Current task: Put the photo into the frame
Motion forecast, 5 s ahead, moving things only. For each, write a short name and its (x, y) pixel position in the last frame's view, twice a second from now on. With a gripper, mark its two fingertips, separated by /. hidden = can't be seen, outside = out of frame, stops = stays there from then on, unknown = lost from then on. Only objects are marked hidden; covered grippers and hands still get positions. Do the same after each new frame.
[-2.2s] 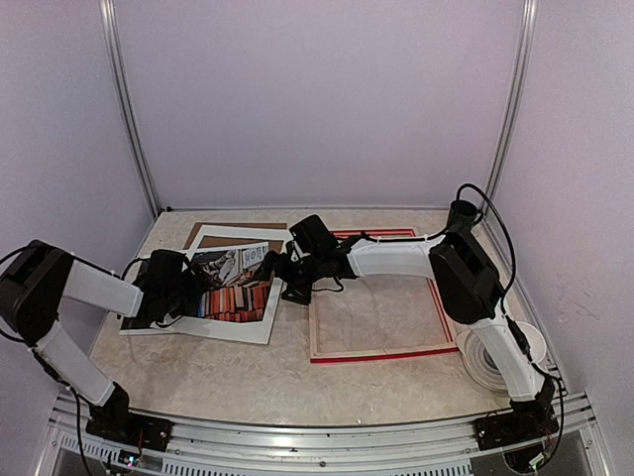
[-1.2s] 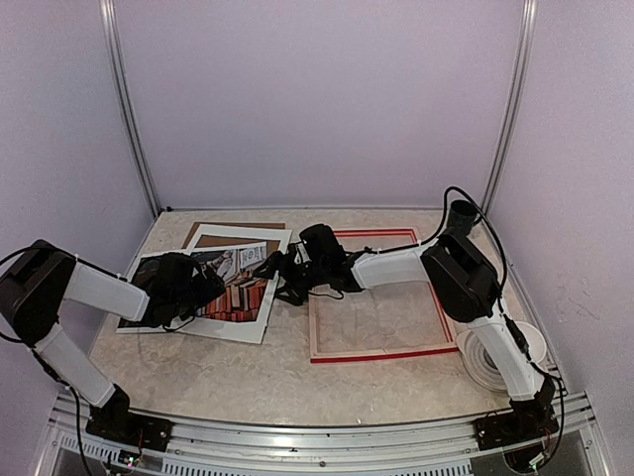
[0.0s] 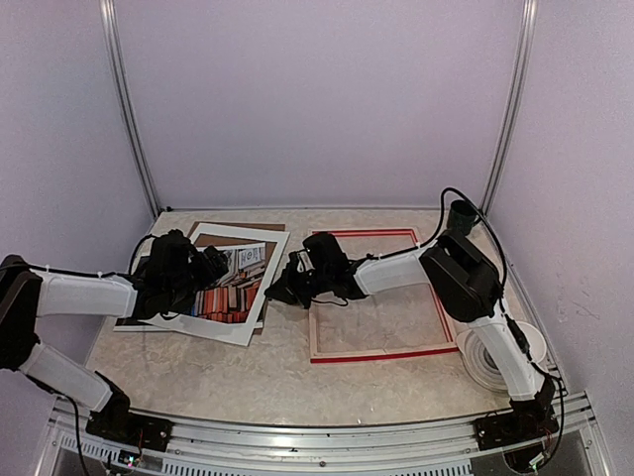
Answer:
white mat board: (219, 279) (219, 279) (219, 279) (219, 279) (219, 279) (223, 278) (231, 276) (237, 275) stops
robot's left gripper: (198, 277)/(226, 257) (188, 267)/(215, 246) (158, 259)/(184, 234) (143, 273)/(168, 248) (143, 293)/(166, 268) (150, 299)/(173, 274) (162, 300)/(186, 276) (170, 303)/(193, 277) (173, 304)/(197, 278) stops
robot's right gripper: (268, 293)/(268, 293) (273, 269)/(278, 273) (265, 266)/(281, 278) (265, 276)/(284, 288) (262, 281)/(282, 292) (259, 279)/(279, 291) (262, 274)/(282, 287) (268, 271)/(283, 286) (269, 272)/(284, 287) (270, 273)/(282, 287) (280, 282)/(281, 283)

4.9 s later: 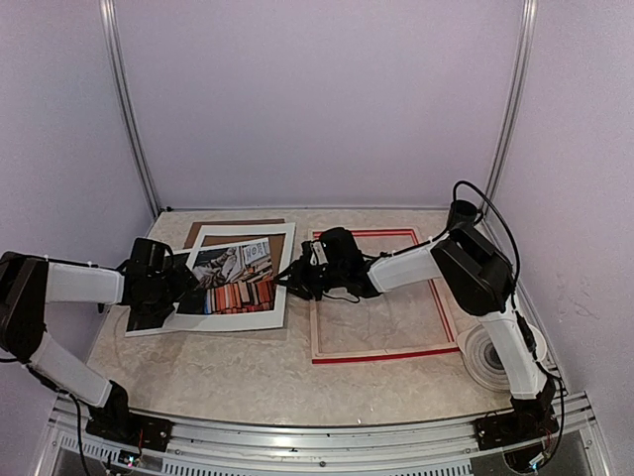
white mat board: (237, 275) (262, 277) (327, 282) (349, 287) (369, 288) (381, 287) (380, 289) (380, 289) (378, 289) (374, 288) (368, 287)
robot's left gripper: (174, 306)/(198, 281) (174, 299)/(198, 273) (196, 291)/(222, 268) (225, 296)/(255, 277) (241, 292)/(272, 275) (234, 288)/(267, 271) (232, 289)/(265, 272) stops
robot's right gripper: (277, 280)/(282, 286) (292, 280)/(292, 280) (378, 277)/(378, 277) (409, 293)/(410, 293) (427, 285)/(428, 286) (436, 284)/(437, 285) (435, 290)/(437, 291) (427, 287)/(435, 290) (422, 287)/(435, 289) (427, 275)/(448, 275) (419, 290)/(440, 291)

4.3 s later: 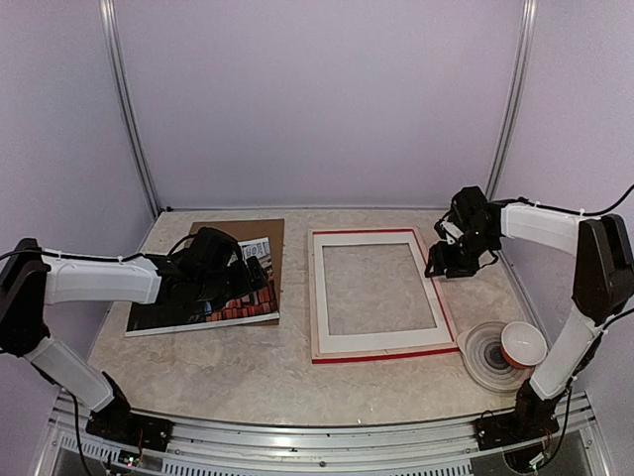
white mat board: (376, 289) (370, 288) (363, 287) (357, 286) stops
red wooden picture frame: (374, 293) (368, 291) (361, 290) stops
robot's left gripper: (234, 292)/(267, 276) (231, 292)/(264, 275) (224, 293)/(258, 276) (205, 286)/(237, 267) (186, 298)/(217, 276) (199, 291)/(233, 271) (189, 280)/(225, 259) (179, 283)/(213, 261) (167, 286)/(199, 263) (172, 302)/(202, 280) (164, 299)/(193, 277)
robot's right gripper: (426, 275)/(446, 276) (423, 291)/(445, 291) (406, 290)/(426, 292) (398, 289)/(423, 291) (388, 254)/(419, 252) (360, 245)/(388, 241) (342, 245)/(370, 239) (318, 247)/(347, 243) (268, 254)/(295, 253) (253, 280)/(283, 280) (252, 287)/(284, 287)

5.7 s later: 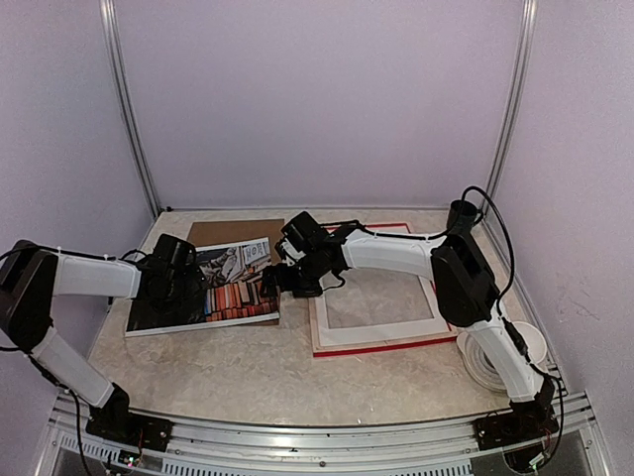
robot's left gripper: (171, 300)/(201, 280) (185, 306)/(216, 288) (197, 303)/(227, 285) (204, 301)/(233, 282) stops
robot's right gripper: (261, 296)/(294, 297) (256, 303)/(288, 306) (252, 305)/(282, 311) (253, 307)/(282, 317) (252, 305)/(280, 319) (252, 302)/(278, 317) (251, 298)/(276, 314) (256, 300)/(281, 317) (257, 296)/(278, 315) (258, 297)/(277, 314) (266, 306)/(271, 310)

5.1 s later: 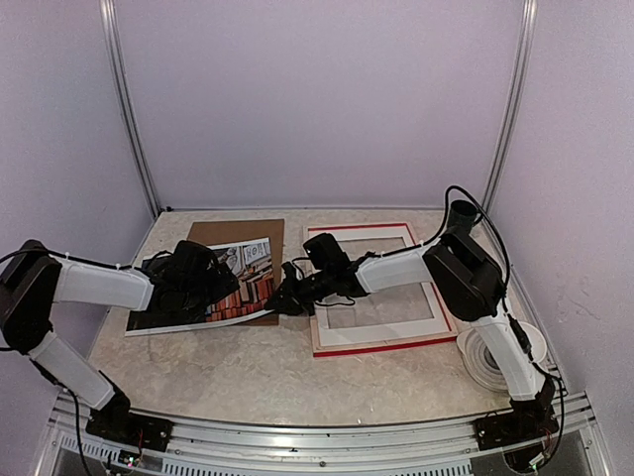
cat and books photo: (203, 286) (226, 263) (279, 219) (334, 216) (372, 251) (366, 292) (339, 303) stops
robot's left gripper: (207, 300)/(236, 279) (203, 292)/(232, 270) (203, 290)/(231, 268) (199, 291)/(228, 268) (191, 295)/(220, 272) (179, 296)/(205, 271) (186, 298)/(212, 274) (219, 275)/(250, 258) (256, 298)/(296, 319) (287, 326)/(314, 366) (303, 345)/(312, 384)
robot's right gripper: (267, 307)/(269, 309) (271, 301)/(271, 301) (308, 228)/(308, 228) (335, 157)/(335, 157) (302, 315)/(302, 315) (288, 334)/(288, 333) (287, 376)/(288, 341) (313, 329)/(339, 302) (341, 312)/(370, 308) (348, 292)/(374, 288) (375, 287)/(397, 282)

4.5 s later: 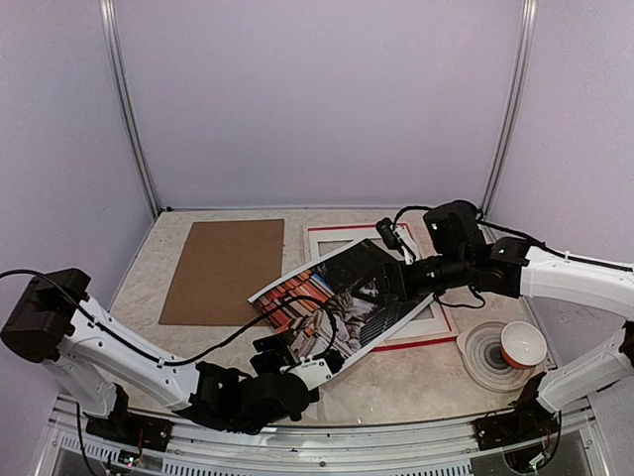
cat and books photo: (343, 303) (343, 303) (343, 303) (368, 284) (394, 226) (350, 196) (315, 246) (325, 268) (332, 271) stops
robot's left gripper: (292, 332)/(315, 373) (303, 343)/(312, 381) (316, 355)/(318, 366) (331, 327)/(331, 328) (307, 195)/(307, 195) (273, 234)/(273, 234) (270, 270)/(270, 269) (288, 291)/(289, 289) (305, 304)/(307, 300) (310, 309)/(311, 307) (309, 320)/(318, 306)
robot's right gripper: (353, 291)/(378, 287) (377, 287)/(398, 282) (382, 284)/(403, 280) (392, 247)/(415, 244) (427, 190)/(451, 190) (414, 194)/(442, 197) (405, 206)/(436, 210) (413, 234)/(443, 242) (414, 252)/(442, 263) (408, 258)/(437, 269) (407, 264)/(435, 275)

